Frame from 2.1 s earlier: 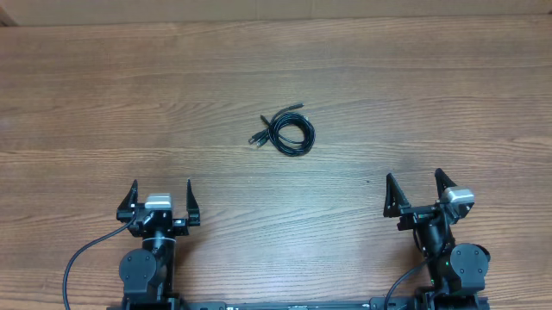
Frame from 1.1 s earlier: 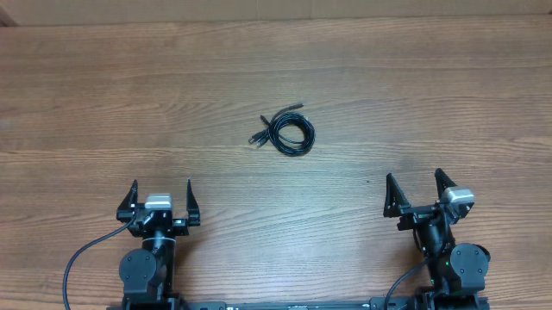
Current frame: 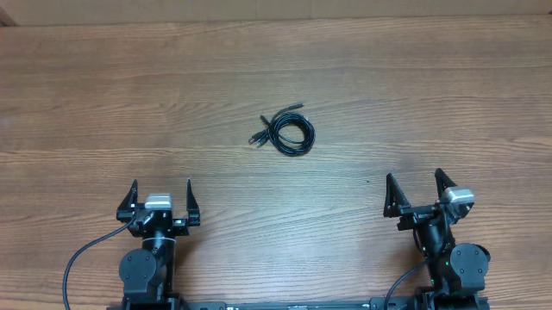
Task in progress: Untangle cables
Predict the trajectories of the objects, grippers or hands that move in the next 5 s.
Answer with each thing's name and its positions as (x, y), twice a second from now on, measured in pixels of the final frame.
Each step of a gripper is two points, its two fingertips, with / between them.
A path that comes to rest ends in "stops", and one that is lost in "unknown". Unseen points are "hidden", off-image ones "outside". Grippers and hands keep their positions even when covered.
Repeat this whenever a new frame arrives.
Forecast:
robot's left gripper: (137, 182)/(186, 181) (137, 182)/(186, 181) (150, 189)/(198, 193) (168, 127)/(218, 143) (181, 101)/(235, 112) (176, 89)/(228, 94) (224, 126)/(267, 129) (243, 112)/(284, 117) (238, 92)/(281, 99) (244, 121)/(282, 127) (249, 128)/(281, 123)
robot's right gripper: (391, 175)/(435, 170) (388, 176)/(432, 169) (375, 186)/(414, 177) (376, 153)/(419, 138) (376, 135)/(418, 122) (375, 109)/(420, 108) stops

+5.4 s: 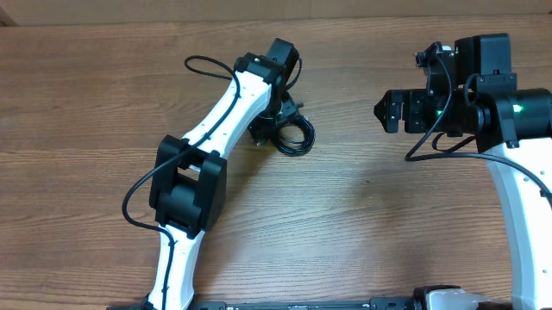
black USB cable: (289, 133) (289, 133) (289, 133) (288, 129) (276, 108) (273, 105) (272, 107) stops
black cable with silver plug: (289, 133) (289, 133) (289, 133) (288, 129) (276, 108) (273, 105) (272, 107) stops
long black cable: (289, 133) (289, 133) (289, 133) (288, 129) (276, 108) (273, 105) (272, 107) stops
robot's left gripper: (261, 130)/(286, 117) (263, 132)/(284, 117) (273, 129)/(274, 129) (279, 124)/(279, 124) (280, 59)/(280, 59) (262, 68)/(267, 68) (253, 55)/(278, 68) (265, 76)/(284, 93) (275, 57)/(294, 78) (264, 75)/(281, 91) (271, 81)/(283, 93)
robot's right gripper: (377, 111)/(423, 109) (377, 112)/(423, 109) (377, 112)/(423, 109) (379, 112)/(421, 109) (375, 108)/(418, 105) (344, 114)/(373, 95) (344, 121)/(372, 101) (348, 126)/(378, 108) (351, 135)/(382, 119) stops

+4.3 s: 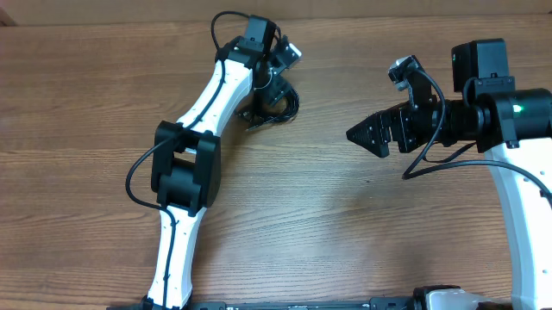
black USB cable: (272, 108) (272, 108) (277, 113) (274, 64) (280, 86) (296, 100) (314, 81) (314, 81) (314, 81) (314, 81) (306, 72)
black cable with silver plug: (272, 108) (272, 108) (277, 113) (274, 64) (280, 86) (296, 100) (314, 81) (314, 81) (314, 81) (314, 81) (306, 72)
long black cable: (272, 108) (272, 108) (277, 113) (274, 64) (281, 82) (298, 94) (314, 81) (314, 81) (314, 81) (314, 81) (306, 72)
robot's left gripper: (264, 73)/(283, 91) (269, 77)/(285, 92) (276, 92)/(276, 92) (276, 30)/(276, 31) (299, 28)/(299, 29) (320, 11)/(321, 11) (322, 9)/(322, 9) (229, 15)/(251, 20) (183, 39)/(212, 43) (182, 60)/(208, 63) (186, 64)/(202, 66)
robot's right gripper: (351, 135)/(382, 119) (351, 136)/(383, 120) (352, 137)/(384, 121) (353, 127)/(385, 110) (344, 114)/(372, 92) (329, 121)/(351, 95) (316, 117)/(340, 88) (302, 58)/(336, 50) (300, 52)/(327, 75) (302, 50)/(322, 83) (305, 74)/(305, 75)

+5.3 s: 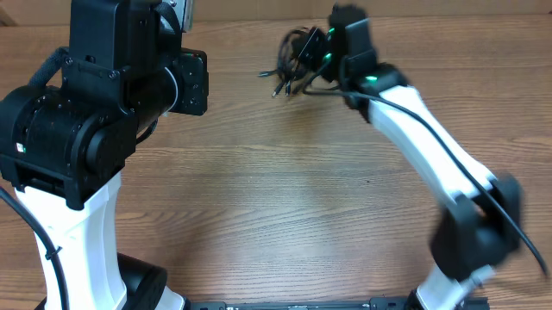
black USB cable: (295, 59) (327, 141) (316, 100) (320, 106) (335, 107) (342, 113) (309, 109) (273, 62) (252, 99) (160, 152) (167, 154)
black cable with silver plug: (295, 59) (327, 141) (316, 100) (320, 106) (335, 107) (341, 112) (295, 103) (200, 61) (181, 89) (96, 137) (114, 135)
long black cable: (295, 59) (330, 130) (322, 93) (327, 97) (340, 98) (347, 104) (334, 93) (349, 56) (267, 99) (180, 206) (185, 214)
robot's left gripper: (191, 64)/(192, 64) (197, 39)/(202, 39) (268, 59)/(290, 71) (294, 64)/(312, 83) (306, 75)/(325, 92) (323, 91)/(323, 91) (253, 80)/(253, 80) (105, 57)/(105, 57) (84, 62)/(84, 62) (63, 67)/(63, 67) (88, 51)/(88, 51)
robot's right gripper: (297, 40)/(297, 41) (343, 41)/(343, 41) (347, 44)/(347, 44) (360, 40)/(360, 40) (365, 38)/(365, 38) (374, 39)/(374, 39) (401, 36)/(402, 36) (515, 19)/(515, 19) outside outside (373, 36)/(408, 32)

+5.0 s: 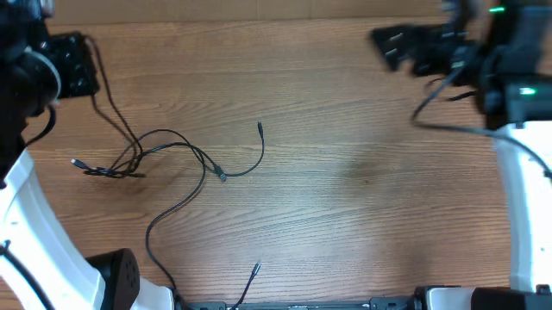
black USB cable: (168, 154) (184, 144) (204, 133) (217, 128) (233, 121) (254, 108) (357, 89) (444, 93) (357, 101) (289, 99) (298, 95)
black cable with silver plug: (116, 134) (156, 108) (193, 92) (210, 86) (208, 86) (202, 87) (305, 90) (446, 94) (364, 92) (320, 91) (322, 95)
long black cable: (185, 214) (200, 213) (216, 214) (224, 214) (239, 200) (264, 177) (381, 120) (463, 79) (370, 89) (327, 90) (335, 97)
robot's left gripper: (92, 47)/(93, 47) (197, 13)/(198, 13) (235, 13)/(236, 13) (229, 12)/(229, 12) (217, 16)/(217, 16) (180, 44)/(180, 44) (51, 89)/(52, 89) (9, 118)/(9, 118) (31, 102)/(31, 102) (88, 70)/(88, 70) (110, 64)/(110, 64)
robot's right gripper: (362, 43)/(397, 37) (273, 121)/(297, 88) (249, 139)/(268, 108) (241, 144)/(258, 112) (245, 136)/(254, 120) (262, 110)/(262, 110) outside outside (257, 57)/(257, 57) (367, 13)/(367, 13) (294, 45)/(294, 45)

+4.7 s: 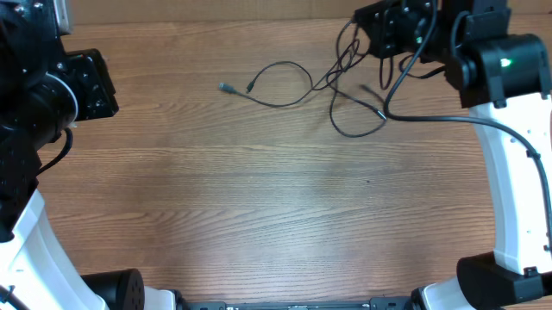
black USB cable: (302, 84) (295, 102) (295, 148) (313, 112) (331, 77) (335, 70) stops
black cable with silver plug: (354, 81) (300, 104) (276, 105) (297, 93) (318, 81) (314, 78) (319, 82) (323, 102) (314, 121) (316, 120) (210, 103)
long black cable: (352, 76) (324, 112) (304, 107) (325, 99) (346, 91) (348, 90) (349, 93) (354, 130) (354, 164) (353, 158) (398, 130)
robot's left gripper: (106, 65)/(106, 65) (110, 64)/(110, 64) (111, 66)/(112, 66) (121, 65)/(121, 65) (127, 65)/(127, 65) (216, 56)/(216, 57) (273, 48)/(290, 84) (276, 30)/(291, 68) (309, 37)/(317, 76) (337, 71)/(337, 73) (215, 57)/(215, 57)
robot's right gripper: (352, 18)/(352, 18) (243, 83)/(243, 83) (304, 24)/(304, 24) (235, 83)/(235, 83) (351, 5)/(351, 5) (345, 10)/(345, 10) (343, 12)/(343, 12) (363, 48)/(363, 48) (350, 58)/(350, 58) (352, 57)/(352, 57) (408, 19)/(408, 19)

